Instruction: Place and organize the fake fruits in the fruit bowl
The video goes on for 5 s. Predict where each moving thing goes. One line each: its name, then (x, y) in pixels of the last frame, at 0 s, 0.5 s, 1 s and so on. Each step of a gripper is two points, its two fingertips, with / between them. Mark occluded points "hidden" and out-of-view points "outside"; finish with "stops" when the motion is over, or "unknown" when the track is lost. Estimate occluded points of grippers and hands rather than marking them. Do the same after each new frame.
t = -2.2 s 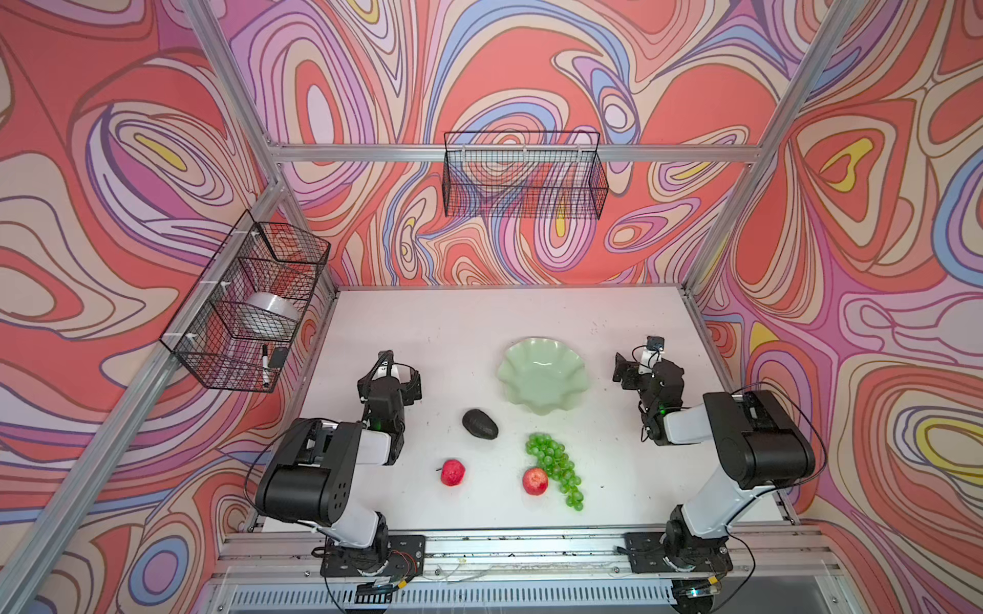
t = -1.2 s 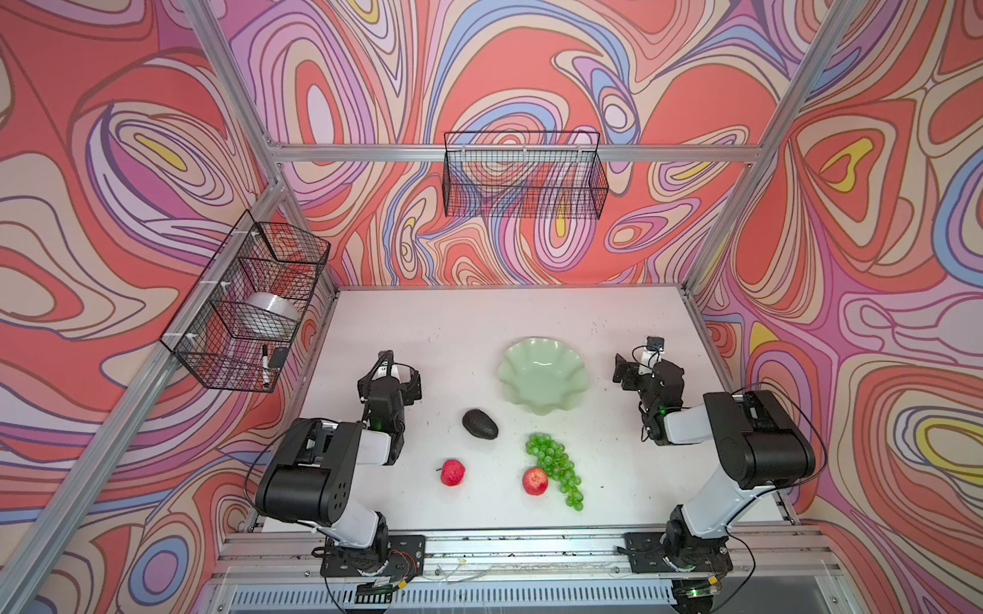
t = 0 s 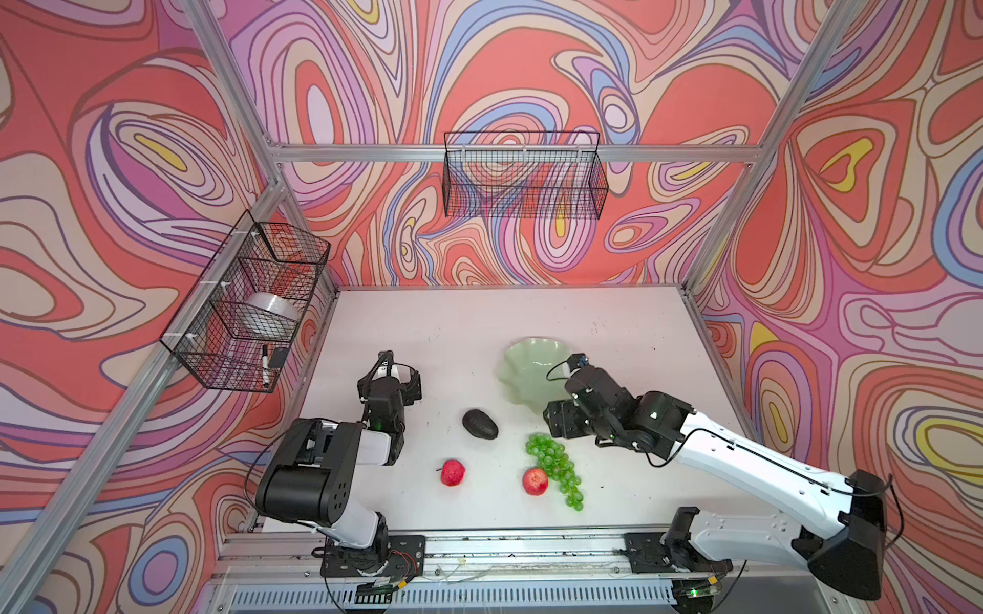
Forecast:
red apple: (534, 480) (534, 480) hidden hidden hidden hidden hidden (536, 368) stops
right gripper: (547, 428)/(587, 425) (520, 484)/(555, 481) (518, 488)/(551, 485) (515, 463)/(541, 460) (516, 404)/(542, 401) (525, 372)/(548, 369) (523, 375)/(554, 372) (520, 369)/(558, 366) (488, 431)/(496, 415) (465, 484)/(450, 460) (463, 493)/(445, 468)

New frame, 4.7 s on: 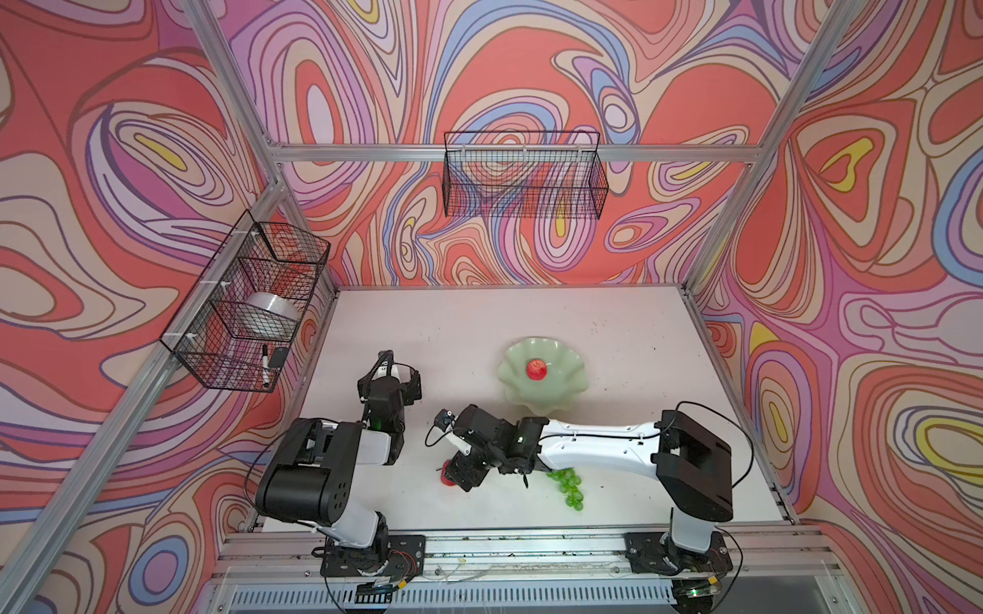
red pomegranate: (452, 471) (452, 471) (452, 471) (499, 378) hidden hidden hidden hidden (559, 373) stops
right gripper: (464, 490)/(447, 465) (462, 496)/(444, 470) (461, 488)/(444, 473) (505, 393)/(493, 371) (550, 375)/(559, 361) (548, 373)/(563, 361) (545, 371)/(567, 362) (529, 382)/(534, 368) (490, 431)/(471, 410) (484, 441)/(466, 420) (487, 426)/(470, 407)

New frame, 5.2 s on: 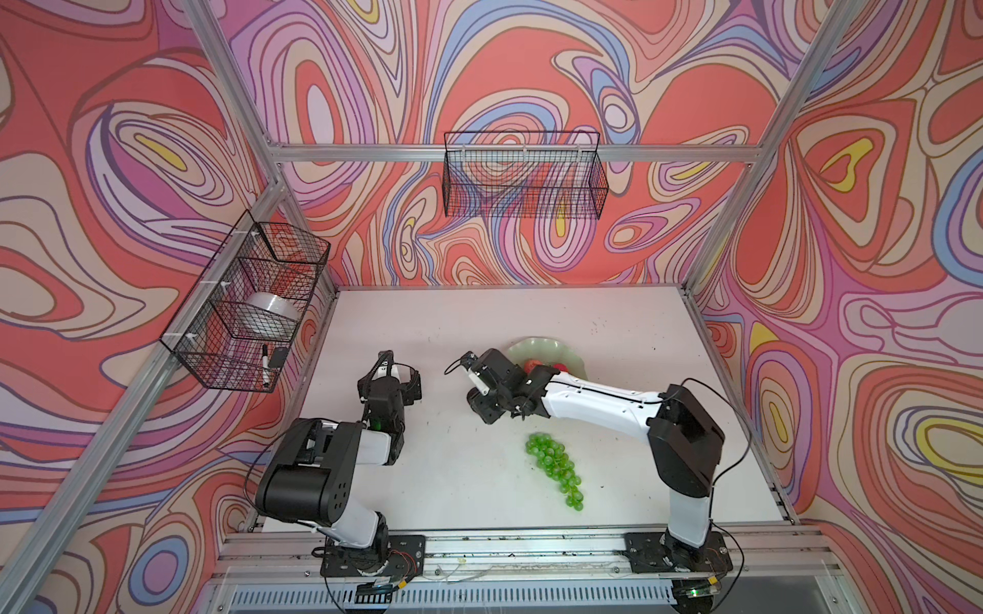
dark avocado: (484, 404) (542, 347) (541, 353) (539, 357) (541, 362) (541, 362) (541, 362) (541, 362) (541, 362) hidden hidden
bunch of green grapes: (556, 467) (556, 467) (556, 467) (556, 467) (556, 467) (556, 467) (556, 467) (553, 465) (549, 445) (550, 396) (544, 369)
right gripper: (488, 421)/(472, 401) (547, 362)/(531, 341) (547, 367)/(530, 347) (547, 371)/(527, 351) (551, 377)/(531, 352) (547, 463)/(529, 437) (544, 472)/(527, 446) (543, 470)/(528, 449) (548, 452)/(534, 432) (552, 408)/(537, 388) (543, 379)/(528, 361)

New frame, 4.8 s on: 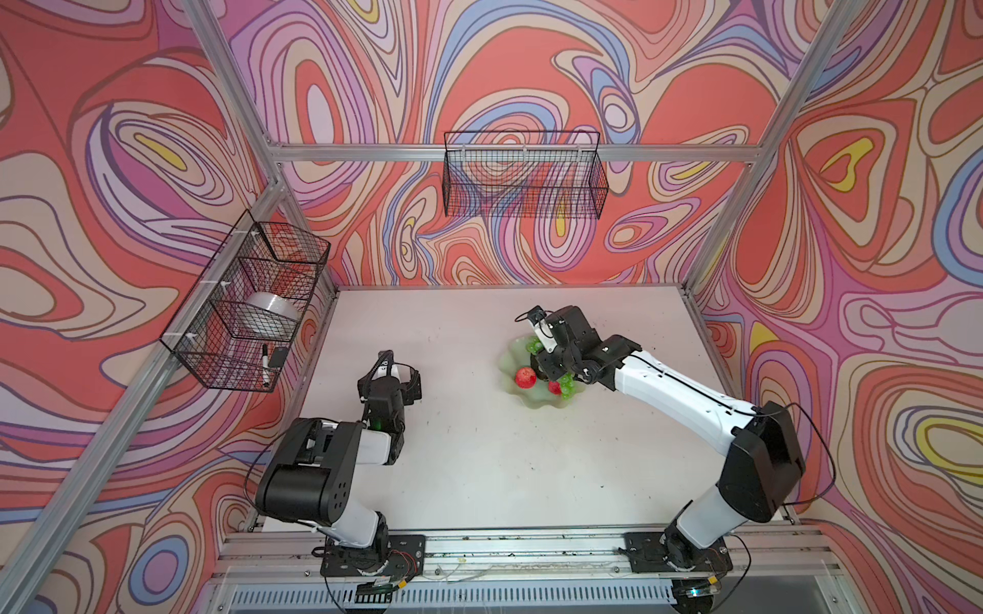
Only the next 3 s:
bunch of green grapes: (551, 368) (537, 372) (531, 379) stops
right gripper: (547, 378)/(533, 359) (539, 383)/(523, 364) (533, 390)/(516, 370) (545, 371)/(529, 344) (592, 351)/(616, 347) (621, 338)/(663, 346) (622, 358)/(666, 365)

